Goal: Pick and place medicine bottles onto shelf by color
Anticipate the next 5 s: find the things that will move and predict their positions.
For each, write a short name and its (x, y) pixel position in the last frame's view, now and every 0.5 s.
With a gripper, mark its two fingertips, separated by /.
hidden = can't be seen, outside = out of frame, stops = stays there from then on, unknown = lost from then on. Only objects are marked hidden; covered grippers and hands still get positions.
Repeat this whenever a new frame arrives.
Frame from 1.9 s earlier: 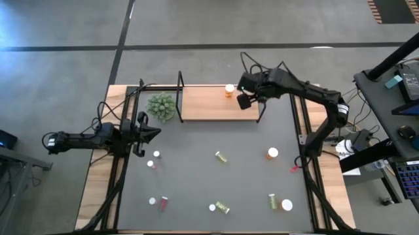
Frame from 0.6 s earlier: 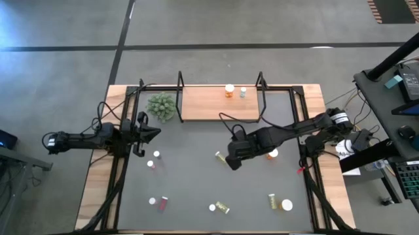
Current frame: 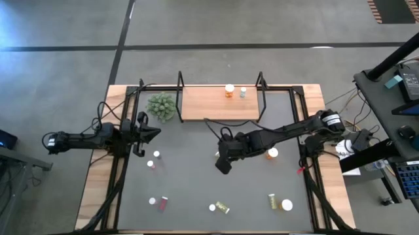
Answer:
robot's left gripper: (162, 131)/(162, 131) (162, 131)/(162, 131) (162, 131)/(162, 131) (162, 131)/(162, 131) (162, 131)/(162, 131) (162, 131)/(162, 131) (162, 131)/(162, 131) (162, 131)/(162, 131) (162, 131)/(162, 131) (162, 131)/(162, 131) (135, 116)/(135, 116)
robot's right gripper: (218, 161)/(228, 148) (218, 158)/(229, 147) (219, 158)/(229, 147) (219, 159)/(229, 148) (219, 159)/(229, 150) (220, 162)/(229, 152) (218, 163)/(227, 153) (219, 161)/(225, 155) (221, 161)/(224, 158) (221, 163)/(223, 161) (219, 158)/(221, 156)

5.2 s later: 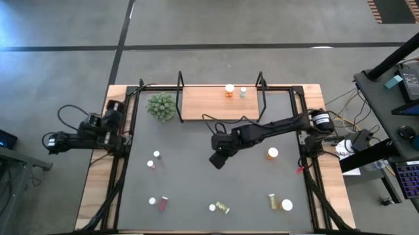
yellow pill bottle: hidden (216, 149) (215, 149) (215, 149) (215, 149) (216, 151) (221, 146) (228, 141) stops
robot's left gripper: (120, 112)/(120, 112) (114, 110)/(114, 110) (110, 110)/(110, 110) (110, 113)/(110, 113) (107, 110)/(107, 110) (149, 113)/(149, 113) (181, 117)/(179, 121) (204, 130)/(203, 132) (216, 136)/(216, 138) (220, 139)/(221, 140) (222, 140)/(223, 141)
robot's right gripper: (218, 155)/(220, 153) (216, 153)/(218, 151) (215, 153)/(217, 151) (215, 153)/(217, 151) (215, 153)/(217, 151) (216, 155)/(218, 153) (221, 152)/(223, 150) (229, 145)/(230, 142) (231, 147)/(232, 144) (226, 147)/(227, 144) (225, 146)/(225, 143)

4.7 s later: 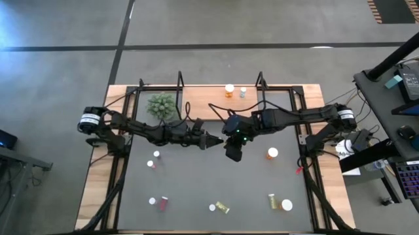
robot's left gripper: (222, 140)/(223, 141) (222, 140)/(223, 141) (222, 140)/(223, 141) (223, 139)/(224, 140) (225, 133)/(227, 135) (215, 108)/(217, 110) (205, 99)/(207, 102) (202, 95)/(202, 99) (202, 100)/(203, 104) (202, 93)/(202, 97) (200, 97)/(200, 100)
robot's right gripper: (225, 146)/(226, 143) (225, 146)/(225, 143) (225, 147)/(226, 142) (239, 146)/(241, 136) (254, 131)/(257, 121) (257, 126)/(260, 117) (256, 126)/(260, 117) (253, 128)/(257, 118) (247, 131)/(251, 122) (242, 132)/(245, 123) (245, 127)/(250, 117)

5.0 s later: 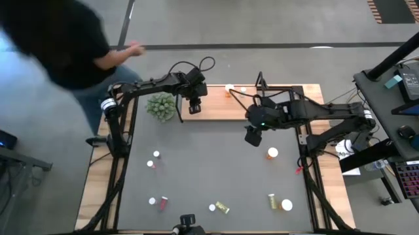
robot's right gripper: (245, 127)/(250, 117) (246, 128)/(250, 118) (239, 124)/(242, 114) (254, 127)/(254, 116) (256, 135)/(256, 125) (253, 139)/(253, 129) (251, 140)/(251, 131) (249, 143)/(249, 133) (248, 142)/(249, 133) (252, 140)/(253, 132) (252, 141)/(254, 132)

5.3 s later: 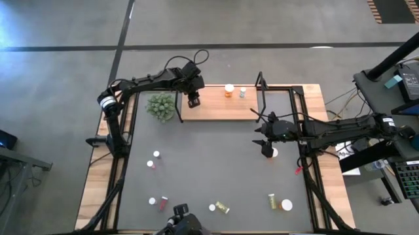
robot's left gripper: (197, 90)/(198, 93) (196, 87)/(198, 92) (202, 78)/(205, 83) (207, 87)/(210, 92) (207, 121)/(209, 126) (210, 142)/(214, 146) (189, 160)/(194, 164) (160, 161)/(166, 165) (149, 163)/(156, 166) (149, 164)/(156, 167) (151, 166)/(155, 167)

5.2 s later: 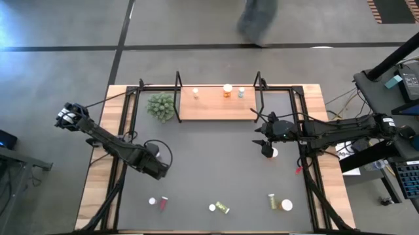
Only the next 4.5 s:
robot's left gripper: (153, 167)/(157, 169) (170, 172)/(173, 173) (191, 168)/(194, 170) (200, 152)/(203, 156) (199, 129)/(200, 133) (196, 112)/(195, 116) (202, 107)/(201, 111) (209, 101)/(208, 105) (208, 96)/(207, 100) (209, 92)/(208, 96)

